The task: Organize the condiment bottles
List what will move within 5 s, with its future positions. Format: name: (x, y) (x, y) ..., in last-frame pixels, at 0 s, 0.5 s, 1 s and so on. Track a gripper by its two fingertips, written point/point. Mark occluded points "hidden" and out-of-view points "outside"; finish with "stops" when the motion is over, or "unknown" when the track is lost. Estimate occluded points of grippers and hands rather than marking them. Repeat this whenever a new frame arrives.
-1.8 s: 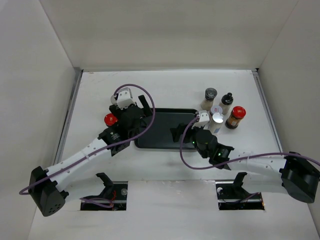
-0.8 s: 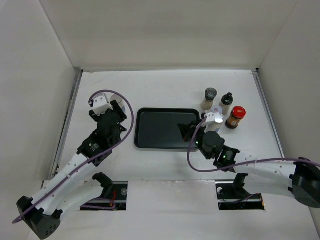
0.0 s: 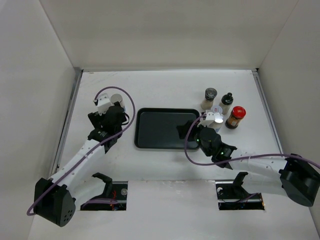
silver-capped white bottle: (215, 124) (215, 124) (215, 124) (215, 124) (215, 124) (215, 124) (215, 124) (215, 124) (197, 114) (170, 107) (161, 109)
robot's left gripper: (100, 121)/(116, 114) (106, 123)/(117, 118) (112, 118)/(125, 114) (137, 110)/(149, 109) (138, 105)/(153, 103) (132, 102)/(149, 99) (125, 119)/(141, 116) (122, 118)/(138, 114) (121, 118)/(136, 114) (118, 120)/(132, 115) (117, 120)/(132, 115)
robot's right gripper: (177, 126)/(188, 126) (176, 127)/(186, 126) (175, 125)/(186, 125) (176, 124)/(187, 124) (178, 124)/(186, 124) (186, 119)/(189, 119) (210, 110)/(228, 115) (209, 114)/(224, 117) (201, 107)/(214, 108) (161, 101)/(172, 99) (154, 103)/(167, 101)

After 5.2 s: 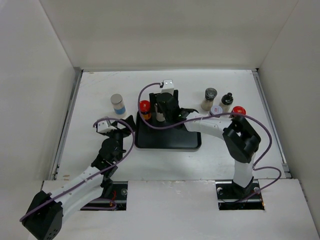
blue-labelled white bottle: (118, 104) (118, 104) hidden hidden hidden (170, 79) hidden hidden hidden hidden (174, 111)
robot's left gripper: (116, 121)/(131, 115) (111, 105)/(129, 97) (108, 104)/(125, 98) (111, 103)/(123, 99) (108, 92)/(119, 88) (164, 73)/(176, 73) (177, 98)/(188, 100) (174, 99)/(184, 101) (169, 106)/(180, 108) (168, 104)/(183, 106) (172, 93)/(190, 95)
robot's right gripper: (153, 102)/(168, 100) (184, 108)/(189, 108) (183, 124)/(196, 123) (181, 126)/(194, 125) (181, 126)/(194, 125) (198, 120)/(204, 121) (206, 120)/(213, 122) (204, 121)/(211, 123) (204, 121)/(211, 123) (202, 121)/(213, 123) (206, 122)/(210, 123)

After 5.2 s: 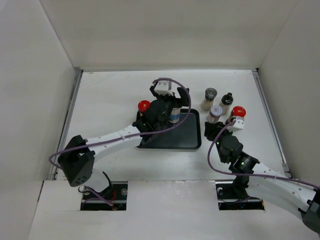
red-lidded sauce jar: (235, 118) (235, 118) hidden hidden hidden (207, 106) (191, 112) stops
grey-topped grinder: (209, 99) (209, 99) (209, 99) (209, 99) (209, 99) (209, 99) (209, 99) (209, 99) (209, 99) (209, 99) (199, 97)
robot's left gripper: (171, 88)/(188, 89) (127, 109)/(137, 107) (122, 121)/(132, 118) (123, 122)/(133, 119) (123, 122)/(134, 119) (121, 121)/(131, 118) stops
robot's right gripper: (206, 122)/(211, 123) (209, 112)/(223, 117) (232, 106)/(248, 114) (230, 111)/(244, 118) (229, 104)/(242, 110) (192, 101)/(205, 103) (184, 108)/(197, 109) (189, 96)/(204, 98) (204, 86)/(220, 91) (203, 92)/(215, 94) (206, 82)/(219, 85)

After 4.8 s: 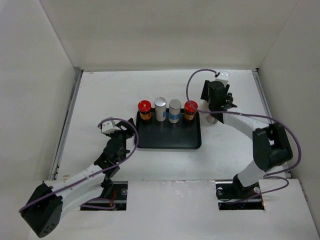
grey-topped grinder: (209, 99) (182, 93) (159, 125) (148, 134) stops
black-capped bottle: (226, 104) (226, 104) (226, 104) (226, 104) hidden (226, 104) (225, 102) (220, 96) (192, 125) (189, 132) (189, 133)
robot's left gripper: (120, 122)/(131, 118) (111, 124)/(123, 118) (105, 127)/(117, 117) (107, 126)/(119, 118) (108, 126)/(120, 117) (109, 126)/(122, 118) stops
robot's right gripper: (206, 91)/(218, 93) (179, 87)/(193, 85) (148, 123)/(159, 118) (138, 131)/(153, 123) (216, 87)/(226, 91) (222, 93)/(238, 99) (222, 97)/(233, 101) (214, 89)/(226, 93) (185, 120)/(198, 119) (182, 128)/(196, 127) (213, 105)/(229, 112)

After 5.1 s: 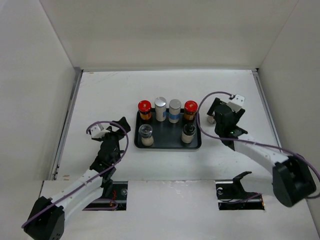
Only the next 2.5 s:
small white-lidded spice jar: (214, 115) (214, 115) hidden hidden (168, 135) (166, 134)
robot's right gripper: (214, 106)/(230, 113) (209, 107)/(222, 112) (213, 100)/(225, 104) (169, 116)/(181, 114) (159, 129)/(170, 125) (158, 116)/(175, 112)

